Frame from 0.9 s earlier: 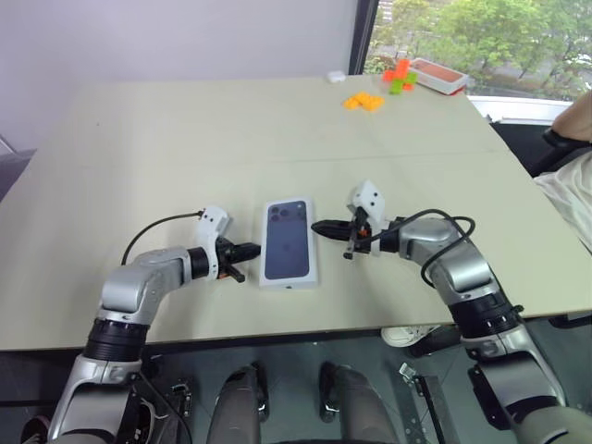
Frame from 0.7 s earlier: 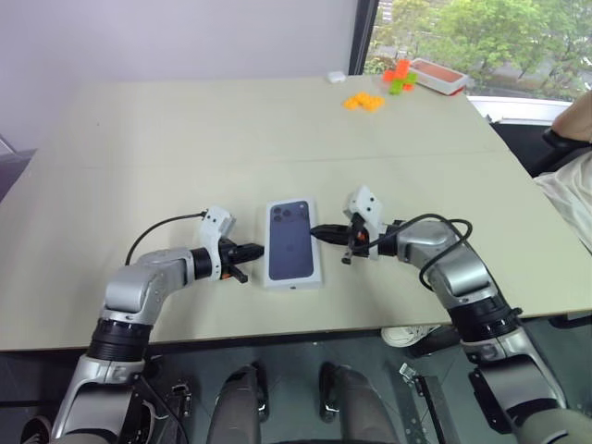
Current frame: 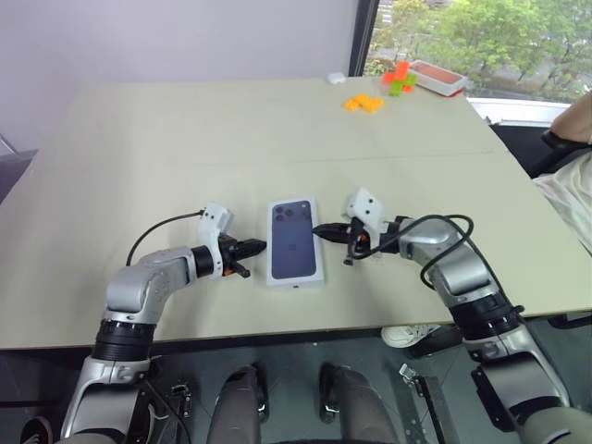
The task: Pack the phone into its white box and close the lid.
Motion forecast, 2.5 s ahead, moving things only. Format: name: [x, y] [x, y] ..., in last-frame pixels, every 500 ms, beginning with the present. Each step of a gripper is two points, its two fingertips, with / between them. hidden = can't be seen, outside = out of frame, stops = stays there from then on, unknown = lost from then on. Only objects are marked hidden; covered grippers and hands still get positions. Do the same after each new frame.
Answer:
left gripper: [266, 242]/[266, 245] [270, 239]/[270, 241] [273, 191]/[273, 194] [253, 197]/[260, 204] [233, 202]/[247, 214] [217, 206]/[237, 222]
right gripper: [313, 228]/[312, 231] [328, 218]/[327, 221] [314, 209]/[314, 212] [326, 208]/[322, 218] [338, 207]/[330, 224] [348, 206]/[337, 229]

